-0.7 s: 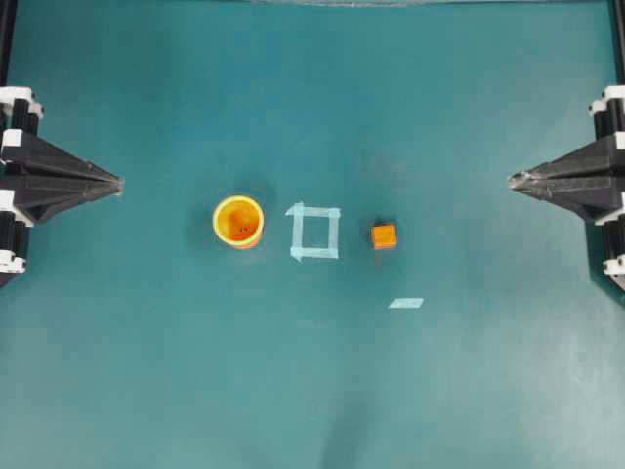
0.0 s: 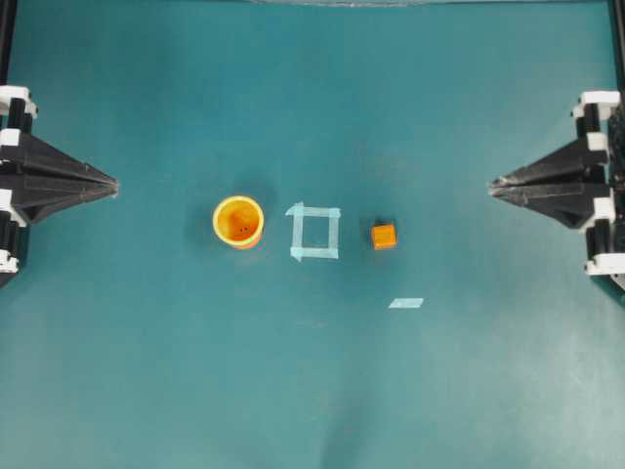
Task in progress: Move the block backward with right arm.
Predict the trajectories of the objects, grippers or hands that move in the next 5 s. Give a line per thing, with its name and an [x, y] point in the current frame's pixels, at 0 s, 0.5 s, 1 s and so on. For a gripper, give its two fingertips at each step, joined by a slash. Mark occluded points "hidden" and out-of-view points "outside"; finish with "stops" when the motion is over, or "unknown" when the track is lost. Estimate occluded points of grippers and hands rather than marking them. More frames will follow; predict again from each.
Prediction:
orange block: [384, 236] [384, 236] [384, 236] [384, 236] [384, 236] [389, 225] [396, 210] [403, 195] [402, 131] [398, 56] hidden
robot's right gripper: [500, 212]/[497, 169] [444, 226]/[443, 158] [399, 241]/[399, 180] [390, 270]/[387, 213] [386, 261]/[384, 206] [379, 257]/[378, 212] [388, 240]/[387, 192] [394, 226]/[395, 176] [388, 154]/[400, 108] [383, 69]/[405, 30] outside

